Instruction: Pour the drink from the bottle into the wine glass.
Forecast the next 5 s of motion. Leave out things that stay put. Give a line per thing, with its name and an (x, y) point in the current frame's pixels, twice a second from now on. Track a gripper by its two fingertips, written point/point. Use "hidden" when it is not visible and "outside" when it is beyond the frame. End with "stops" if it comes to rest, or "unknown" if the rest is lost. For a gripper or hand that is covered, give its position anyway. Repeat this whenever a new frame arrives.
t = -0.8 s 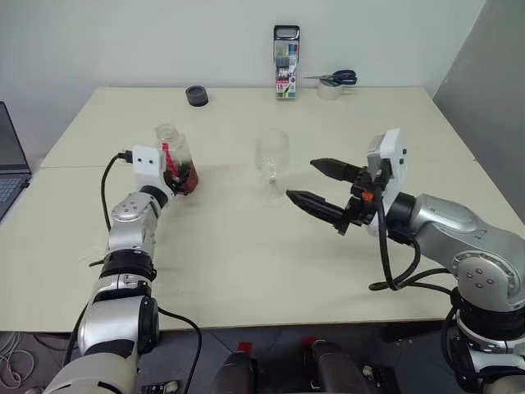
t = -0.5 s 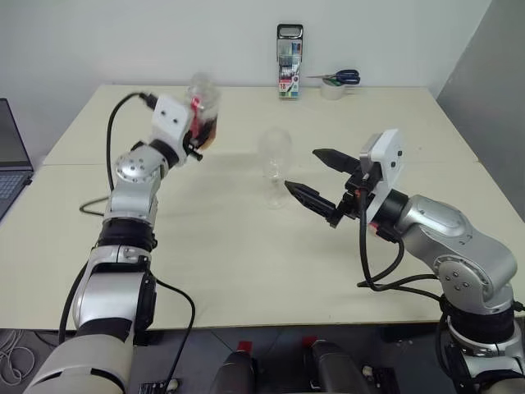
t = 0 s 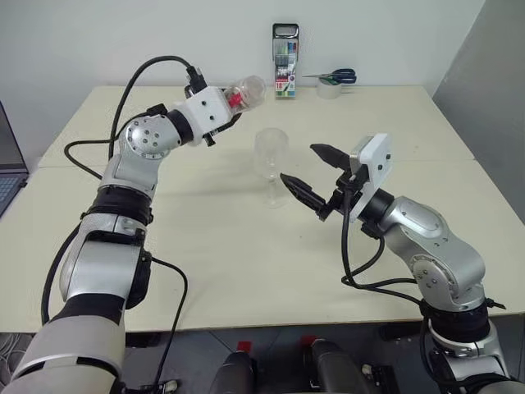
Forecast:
clear drink bottle with red stripe: (228, 103) (229, 112) (230, 110) (230, 108) (229, 103) (226, 99) (225, 98) (223, 97) (225, 97) (222, 101) (170, 133)
left gripper: (219, 94)/(240, 114) (227, 98)/(234, 123) (230, 96)/(232, 122) (233, 95)/(230, 120) (233, 90)/(226, 116) (230, 85)/(222, 112) (229, 84)/(220, 110) (227, 83)/(218, 109) (228, 82)/(222, 109) (220, 89)/(228, 113) (161, 133)/(182, 140)
right gripper: (280, 174)/(310, 146) (278, 172)/(308, 144) (284, 173)/(315, 146) (290, 174)/(322, 149) (293, 174)/(325, 151) (293, 175)/(324, 152) (292, 177)/(323, 154) (290, 180)/(321, 155) (290, 180)/(320, 155) (289, 187)/(318, 160) (284, 218)/(306, 182)

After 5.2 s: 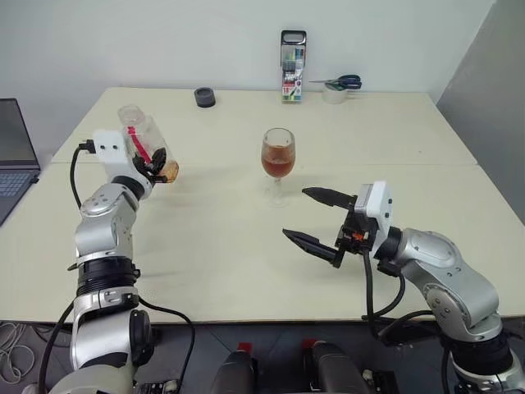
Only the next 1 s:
clear drink bottle with red stripe: (149, 145) (165, 163) (169, 165)
left gripper: (137, 151)/(163, 150) (152, 167)/(177, 167) (149, 174)/(187, 176)

